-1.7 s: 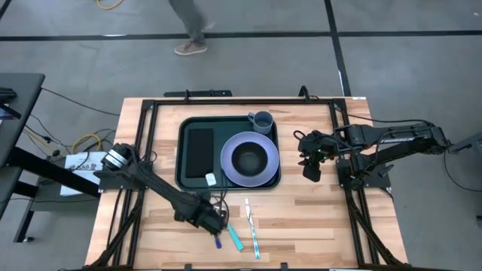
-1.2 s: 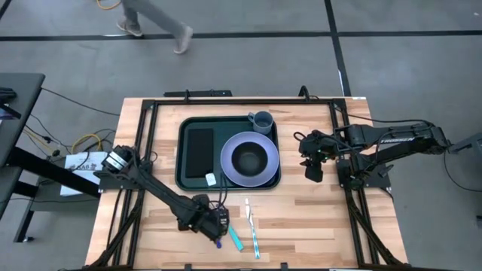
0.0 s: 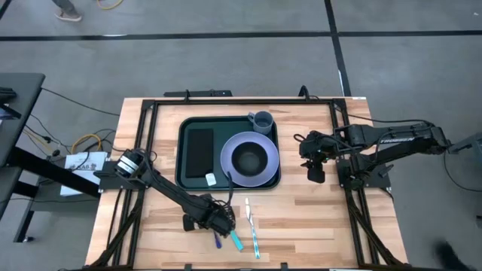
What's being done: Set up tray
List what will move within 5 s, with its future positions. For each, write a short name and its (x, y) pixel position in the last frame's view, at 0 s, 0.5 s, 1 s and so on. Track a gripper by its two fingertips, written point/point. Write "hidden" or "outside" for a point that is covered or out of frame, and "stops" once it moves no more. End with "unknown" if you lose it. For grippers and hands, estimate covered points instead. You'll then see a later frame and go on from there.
gold fork with purple handle: (216, 227) (205, 201) (194, 176) (186, 155) (188, 153) stops
robot's left gripper: (210, 224)/(213, 223) (208, 219)/(208, 219) (181, 163)/(181, 163) (187, 149)/(187, 149) (192, 145)/(192, 145) (192, 148)/(192, 148) (192, 148)/(192, 148) (191, 148)/(193, 148) (196, 137)/(198, 137) (215, 178)/(216, 178) (222, 211)/(225, 211)

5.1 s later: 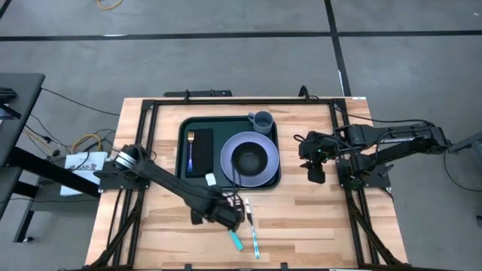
spoon with teal handle: (229, 227) (229, 227) (228, 228) (227, 229) (226, 229) hidden (191, 152) (194, 150) stops
robot's left gripper: (222, 214)/(226, 214) (226, 225)/(234, 223) (223, 227)/(231, 224) (225, 228)/(227, 228) (224, 225)/(225, 225) (204, 184)/(205, 184) (191, 147)/(192, 147) (198, 146)/(199, 146) (198, 146)/(199, 146) (199, 150)/(201, 150) (195, 147)/(202, 147)
robot's right gripper: (301, 167)/(301, 160) (301, 167)/(300, 160) (300, 167)/(300, 160) (301, 167)/(300, 160) (301, 167)/(300, 160) (301, 167)/(300, 160) (303, 167)/(302, 160) (309, 161)/(309, 154) stops

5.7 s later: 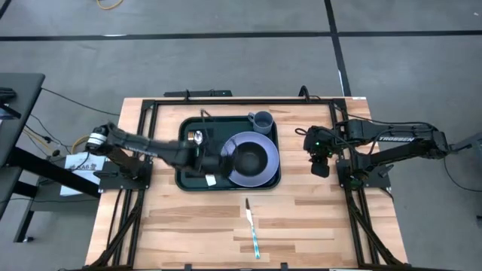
knife with light blue handle: (252, 228) (252, 228) (252, 228) (252, 228) (252, 228) (254, 229) (254, 230) (252, 230) (244, 226) (232, 206) (219, 181)
robot's left gripper: (228, 163)/(234, 162) (250, 200)/(255, 199) (253, 220)/(258, 221) (256, 234)/(262, 234) (248, 231)/(254, 231) (252, 229)/(258, 230) (252, 234)/(258, 235) (249, 236)/(251, 236) (245, 231)/(245, 231) (231, 211)/(231, 211) (209, 176)/(209, 176)

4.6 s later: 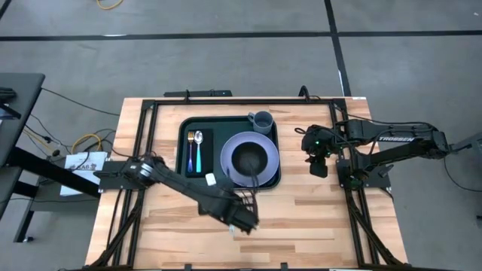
knife with light blue handle: (230, 201) (216, 176) (203, 152) (205, 147) stops
robot's left gripper: (231, 203)/(231, 203) (205, 170)/(205, 170) (205, 150)/(205, 150) (206, 148)/(206, 148) (207, 151)/(207, 151) (208, 153)/(209, 153) (207, 152)/(208, 152) (208, 149)/(212, 148) (214, 136)/(218, 136) (222, 120)/(226, 121) (222, 118)/(226, 119)

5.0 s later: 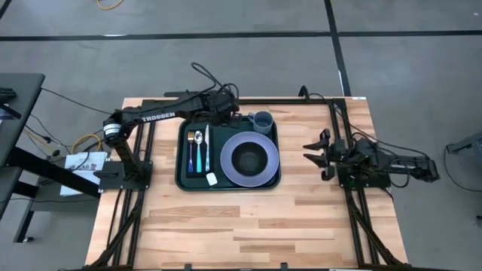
robot's left gripper: (222, 118)/(226, 119) (224, 122)/(228, 123) (236, 119)/(239, 122) (210, 144)/(211, 148) (187, 148)/(187, 153) (187, 151)/(186, 155) (188, 154)/(187, 158) stops

